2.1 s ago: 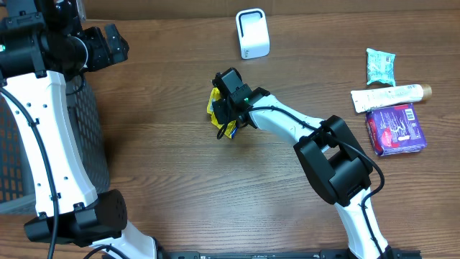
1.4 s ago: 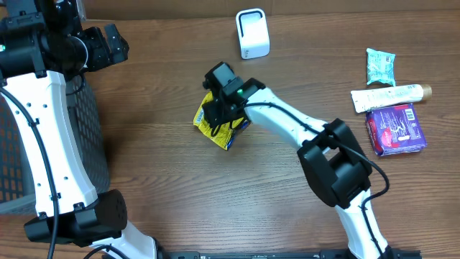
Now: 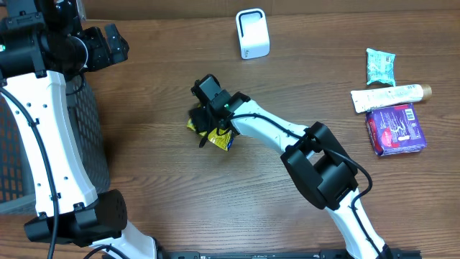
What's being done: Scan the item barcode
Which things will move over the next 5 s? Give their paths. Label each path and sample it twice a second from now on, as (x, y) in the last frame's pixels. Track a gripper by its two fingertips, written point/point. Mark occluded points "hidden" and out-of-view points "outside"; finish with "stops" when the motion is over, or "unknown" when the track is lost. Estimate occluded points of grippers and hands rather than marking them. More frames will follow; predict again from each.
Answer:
yellow snack packet: (215, 126) (228, 125) (232, 123) (232, 123) (228, 122) (223, 121) (219, 120) (220, 122) (228, 124) (230, 114) (236, 104)
robot's right gripper: (195, 122)/(212, 116) (201, 125)/(224, 117) (249, 91)/(276, 96) (244, 119)/(266, 128) (233, 121)/(253, 130) (234, 114)/(249, 120) (233, 118)/(243, 122) (236, 126)/(236, 126) (247, 121)/(247, 121) (244, 105)/(244, 105) (252, 95)/(252, 95)

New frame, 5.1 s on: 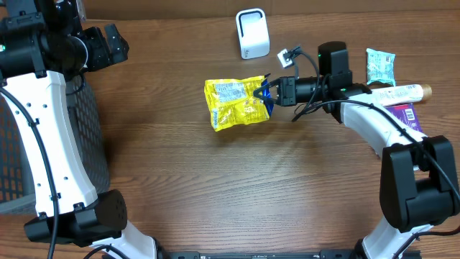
yellow snack packet: (237, 102) (258, 88) (285, 60) (278, 3) hidden (249, 9) (252, 11) (249, 17) (316, 16) (354, 50) (392, 85)
robot's right gripper: (255, 93)/(255, 93) (266, 76)/(266, 76) (290, 56)/(290, 56) (296, 9)/(296, 9) (281, 0)/(281, 0) (257, 11)/(257, 11) (257, 11)/(257, 11) (264, 20)/(264, 20) outside (438, 51)/(438, 51) (434, 82)/(442, 90)

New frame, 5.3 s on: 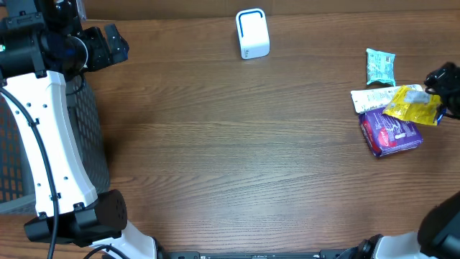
yellow snack packet: (415, 106) (437, 123) stops
robot's left gripper: (86, 63)/(124, 48) (86, 63)/(124, 48) (86, 63)/(124, 48) (86, 63)/(124, 48) (86, 63)/(124, 48) (86, 63)/(124, 48) (86, 63)/(124, 48) (86, 63)/(124, 48) (86, 63)/(125, 48) (134, 39)/(178, 37) (142, 35)/(187, 47)
robot's right gripper: (432, 72)/(455, 94) (448, 69)/outside (408, 123)/(449, 142) (398, 135)/(443, 146) (371, 117)/(423, 109) (349, 144)/(392, 140) stops

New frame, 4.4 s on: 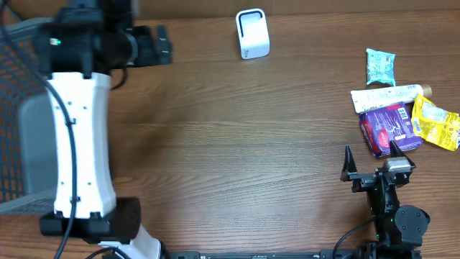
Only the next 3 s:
robot's left gripper: (128, 51)/(170, 46) (140, 22)/(186, 34) (126, 97)/(171, 105) (128, 142)/(170, 145) (133, 150)/(172, 154) stops

